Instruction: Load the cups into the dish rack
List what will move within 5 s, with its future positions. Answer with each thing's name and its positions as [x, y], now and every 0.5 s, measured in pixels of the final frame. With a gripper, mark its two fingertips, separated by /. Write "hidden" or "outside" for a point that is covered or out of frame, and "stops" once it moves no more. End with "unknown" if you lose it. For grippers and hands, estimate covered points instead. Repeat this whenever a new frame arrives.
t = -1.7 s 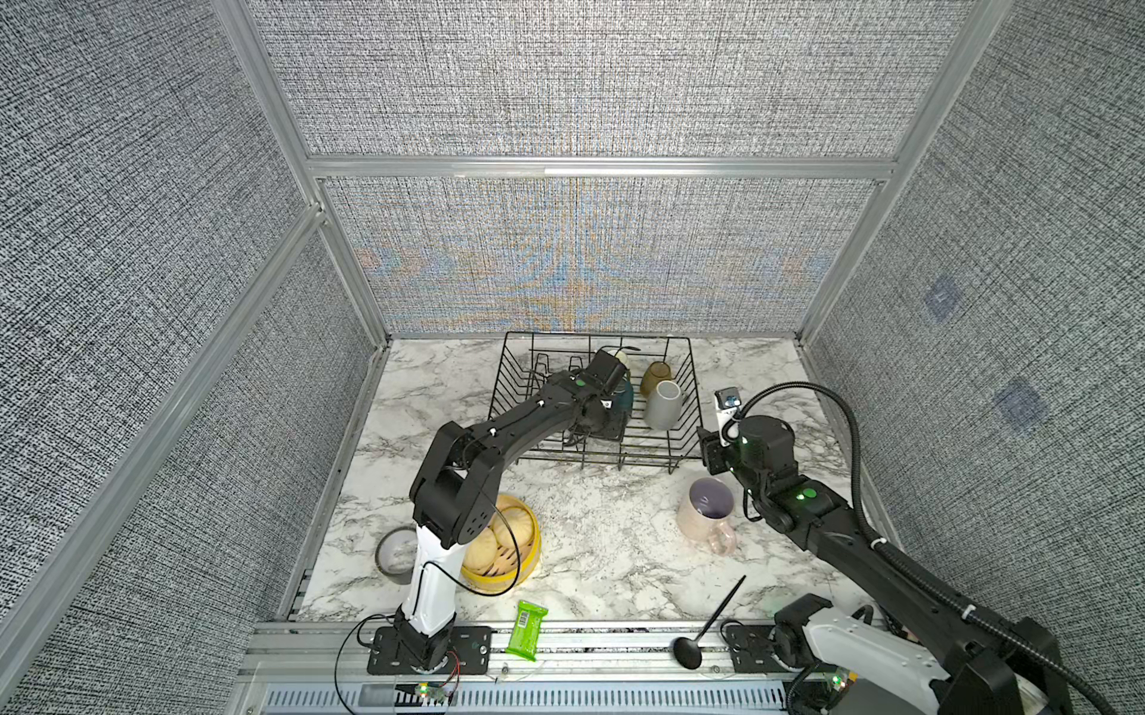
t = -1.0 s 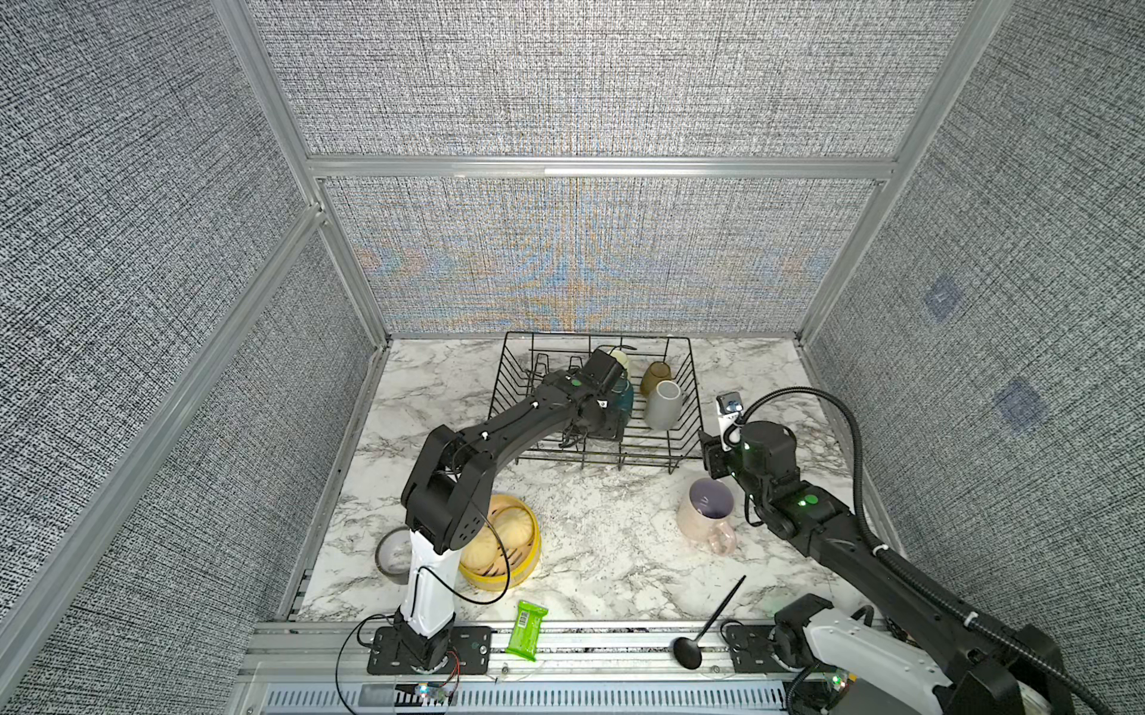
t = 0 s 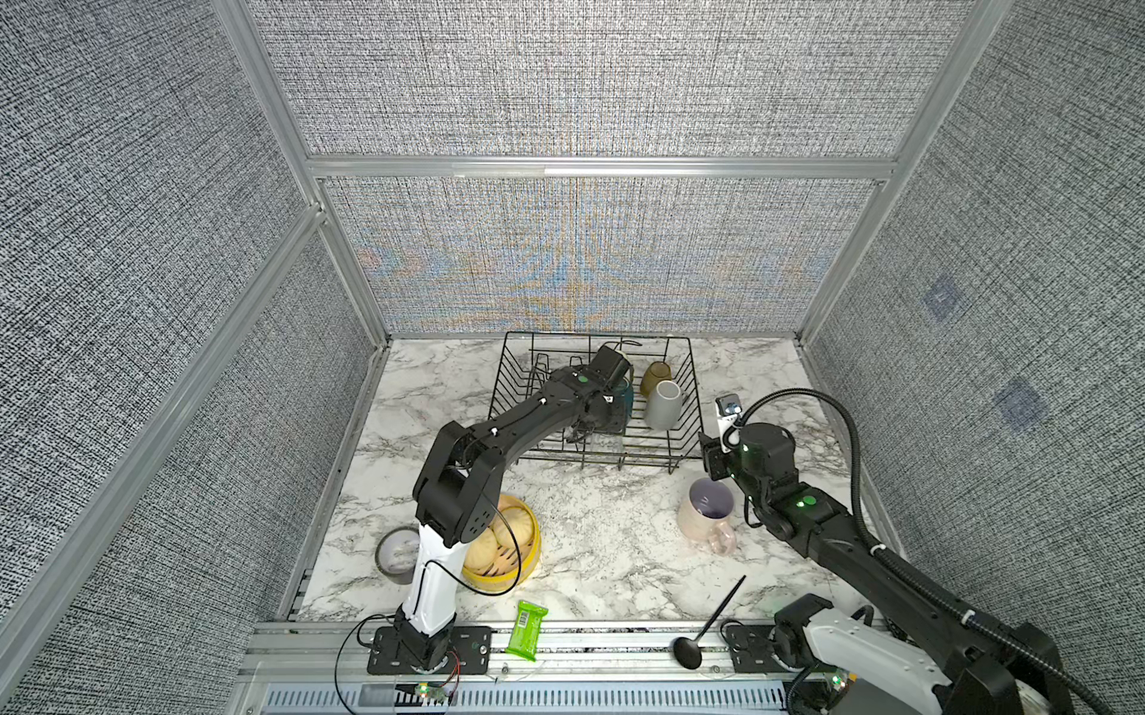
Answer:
pink mug: [707, 513] [707, 513] [707, 513] [707, 513] [707, 513] [707, 513] [707, 513] [707, 513] [697, 513] [649, 520] [641, 518]
robot's left gripper: [597, 425]/[622, 427] [598, 425]/[622, 427] [599, 423]/[623, 425] [597, 418]/[621, 421] [601, 416]/[625, 419] [598, 420]/[626, 424] [593, 407]/[625, 412] [578, 414]/[611, 420] [549, 448]/[583, 456] [560, 472]/[591, 480] [594, 488]/[622, 497]
robot's right gripper: [700, 434]/[729, 426] [701, 434]/[730, 426] [701, 434]/[730, 426] [701, 433]/[730, 425] [701, 433]/[731, 425] [702, 432]/[732, 425] [704, 430]/[734, 423] [713, 465]/[746, 470] [700, 510]/[726, 510] [647, 519]/[668, 512] [679, 483]/[714, 479]

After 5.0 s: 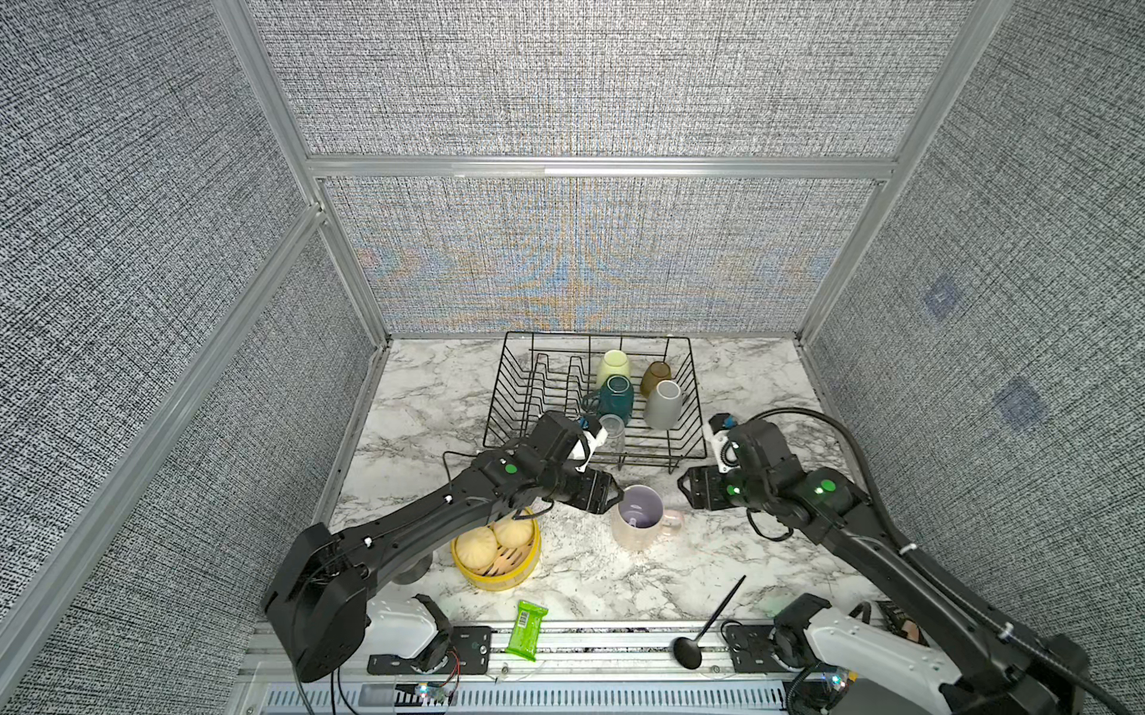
pink mug: [641, 518] [641, 518] [641, 518] [624, 497] [624, 485] [634, 486] [641, 478] [644, 470] [639, 468] [658, 424] [658, 411]
robot's left gripper: [594, 488]/[623, 497] [606, 500]/[634, 512] [611, 506]/[613, 507] [591, 490]/[595, 491] [605, 485]/[607, 484] [615, 486]/[616, 485] [621, 480]/[622, 479] [627, 475]/[628, 474] [622, 466]/[627, 460] [547, 447]/[563, 438] [449, 473]/[494, 457]
robot's right gripper: [679, 483]/[714, 479] [704, 474]/[740, 475] [697, 477]/[732, 477] [680, 475]/[709, 469] [673, 501]/[693, 455] [653, 529]/[652, 466] [632, 518]/[636, 459] [632, 504]/[640, 451] [628, 495]/[635, 451] [648, 449]/[667, 419] [653, 425]/[680, 399]

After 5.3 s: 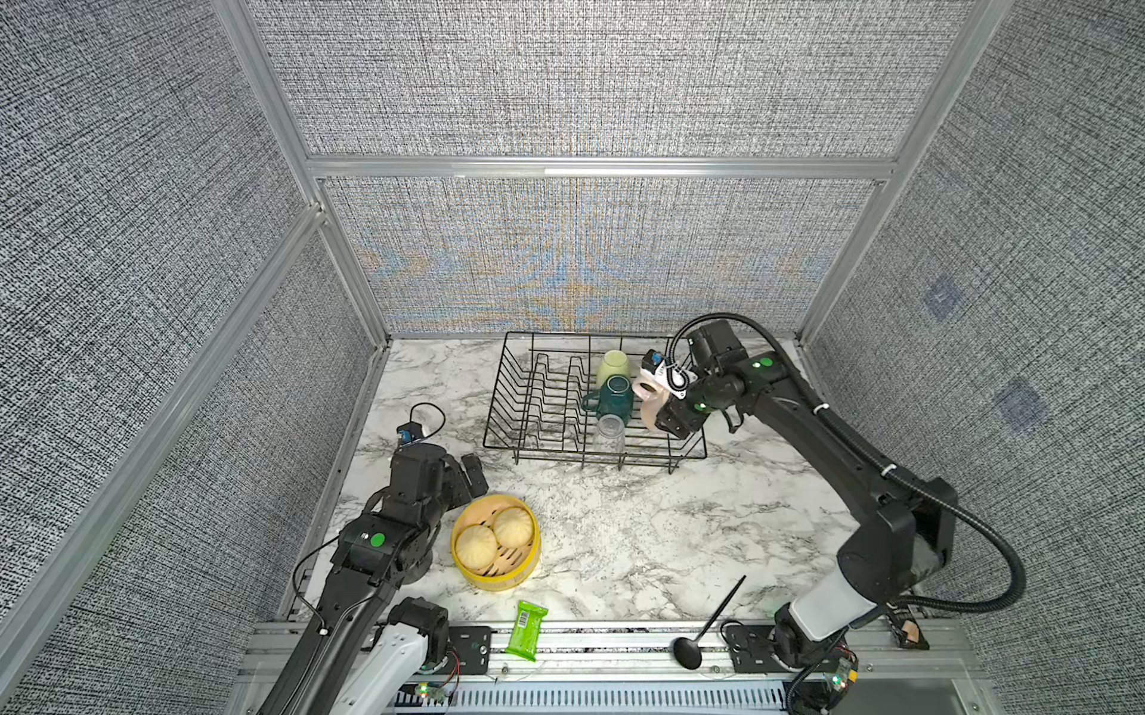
pink mug: [658, 402] [657, 426] [658, 433] stops
robot's left gripper: [429, 480]/[477, 462] [425, 486]/[474, 466] [424, 486]/[473, 467] [428, 486]/[476, 468] [439, 484]/[485, 465] [423, 462]/[473, 448] [413, 453]/[465, 444] [425, 452]/[474, 455] [413, 445]/[461, 444] [417, 429]/[463, 426] [416, 432]/[461, 428]
robot's right gripper: [659, 424]/[681, 393] [664, 439]/[678, 407] [661, 449]/[672, 418] [661, 451]/[672, 420] [661, 441]/[675, 402] [673, 420]/[711, 388] [726, 434]/[778, 432] [730, 454]/[779, 456] [715, 431]/[760, 428] stops

